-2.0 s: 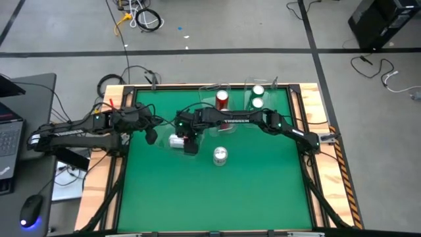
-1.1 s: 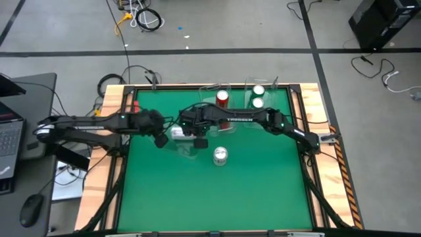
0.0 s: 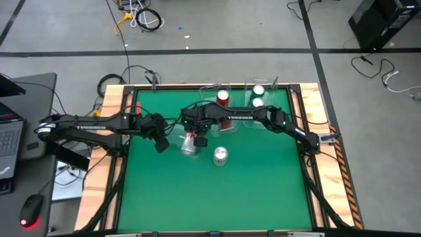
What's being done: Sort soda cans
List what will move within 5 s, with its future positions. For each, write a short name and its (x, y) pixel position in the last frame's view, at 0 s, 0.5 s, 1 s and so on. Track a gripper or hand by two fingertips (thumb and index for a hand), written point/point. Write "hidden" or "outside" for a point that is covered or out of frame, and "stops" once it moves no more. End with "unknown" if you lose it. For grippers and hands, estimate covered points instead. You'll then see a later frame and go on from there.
silver soda can: (189, 143) (188, 142) (187, 140) (183, 139) (184, 136) (186, 134) (186, 133) stops
clear plastic bin: (182, 137) (183, 136) (183, 135) (182, 134) (182, 132) (182, 130) (182, 129) (181, 127) stops
robot's left gripper: (167, 135)/(167, 135) (172, 143)/(172, 143) (174, 143)/(174, 143) (178, 150)/(178, 150) (179, 147)/(179, 147) (179, 148)/(179, 148) (177, 141)/(177, 141) (175, 125)/(175, 125) (178, 118)/(178, 118) (177, 123)/(177, 123) (180, 126)/(180, 126)
robot's right gripper: (198, 130)/(198, 130) (197, 126)/(197, 125) (192, 128)/(192, 128) (187, 137)/(187, 136) (187, 122)/(188, 121) (194, 126)/(194, 126) (192, 131)/(192, 131) (192, 129)/(192, 129) (195, 124)/(195, 124) stops

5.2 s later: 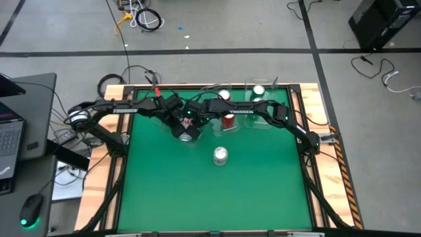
robot's left gripper: (180, 126)/(180, 126) (184, 124)/(184, 124) (182, 118)/(182, 118) (182, 118)/(182, 118) (180, 119)/(180, 119) (180, 122)/(180, 122) (180, 124)/(180, 124) (175, 122)/(175, 122) (166, 116)/(166, 116) (186, 123)/(186, 124) (190, 127)/(190, 127)
robot's right gripper: (194, 123)/(194, 123) (195, 124)/(195, 124) (192, 125)/(192, 124) (192, 122)/(192, 122) (192, 115)/(192, 115) (192, 114)/(192, 113) (195, 118)/(196, 116) (198, 114)/(200, 108) (217, 142)/(220, 129) (224, 157)/(224, 142) (222, 157)/(223, 144)

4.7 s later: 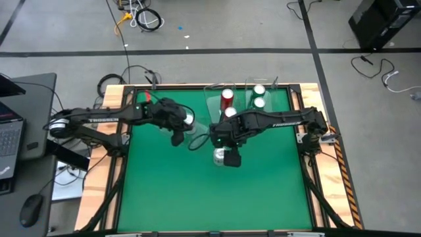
silver soda can: (220, 156) (220, 156) (220, 156) (219, 156) (215, 153) (202, 135) (198, 127) (197, 130) (194, 134) stops
robot's left gripper: (192, 129)/(192, 129) (183, 122)/(183, 122) (178, 120)/(179, 120) (176, 118)/(176, 118) (156, 105)/(156, 105) (156, 114)/(156, 114) (158, 114)/(158, 114) (159, 114)/(159, 114) (159, 115)/(159, 115) (160, 114)/(160, 114) (163, 111)/(163, 111)
robot's right gripper: (227, 156)/(228, 143) (220, 159)/(222, 144) (220, 162)/(220, 147) (221, 164)/(220, 151) (218, 163)/(217, 149) (199, 136)/(199, 121) (201, 134)/(201, 121) (200, 135)/(201, 122) (199, 140)/(200, 129) (194, 140)/(194, 127) (209, 132)/(209, 129)

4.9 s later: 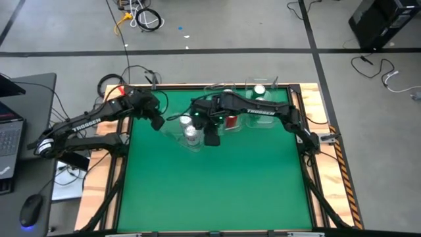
silver soda can: (186, 124) (186, 124) (187, 123) (191, 118) (192, 114) (187, 111) (187, 111) (187, 110) (186, 106) (186, 104) (187, 103)
silver soda can: (191, 136) (192, 137) (192, 135) (192, 131) (189, 127) (182, 123) (182, 122) (181, 121) (179, 116) (178, 114) (178, 112)
clear plastic bin: (185, 129) (185, 129) (185, 129) (189, 124) (189, 118) (183, 112) (183, 111) (183, 111) (182, 108) (182, 106) (183, 104)
red soda can: (230, 118) (230, 118) (230, 118) (232, 118) (232, 118) (225, 120) (225, 120) (225, 120) (225, 120) (223, 117) (221, 113)
robot's left gripper: (162, 113)/(162, 113) (165, 126)/(165, 126) (159, 135)/(159, 135) (167, 118)/(167, 118) (171, 106)/(171, 106) (180, 120)/(180, 120) (183, 143)/(183, 143) (178, 137)/(178, 137) (169, 130)/(169, 130) (176, 130)/(176, 130) (168, 123)/(168, 123)
robot's right gripper: (204, 134)/(204, 128) (214, 137)/(214, 137) (217, 139)/(216, 139) (215, 140)/(215, 140) (198, 139)/(198, 139) (185, 137)/(185, 137) (207, 135)/(207, 134) (226, 139)/(226, 138) (232, 132)/(232, 132) (227, 123)/(227, 123) (227, 127)/(227, 127)

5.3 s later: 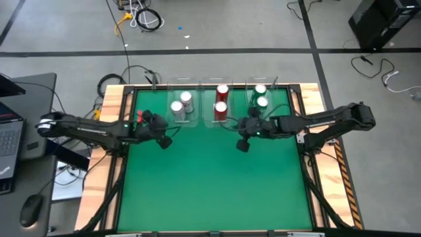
robot's left gripper: (168, 125)/(168, 125) (170, 126)/(170, 126) (166, 127)/(166, 127) (168, 133)/(168, 133) (167, 136)/(167, 136) (164, 134)/(164, 134) (164, 133)/(164, 133) (165, 129)/(165, 129) stops
robot's right gripper: (233, 127)/(233, 127) (236, 136)/(236, 136) (248, 139)/(248, 139) (256, 140)/(256, 140) (259, 139)/(259, 139) (260, 138)/(260, 138) (260, 130)/(260, 130) (260, 128)/(260, 127) stops

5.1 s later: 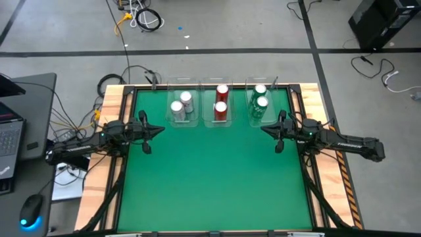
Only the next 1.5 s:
human hand: outside (7, 234)/(13, 215) (14, 218)/(21, 206) (14, 218)/(22, 206)

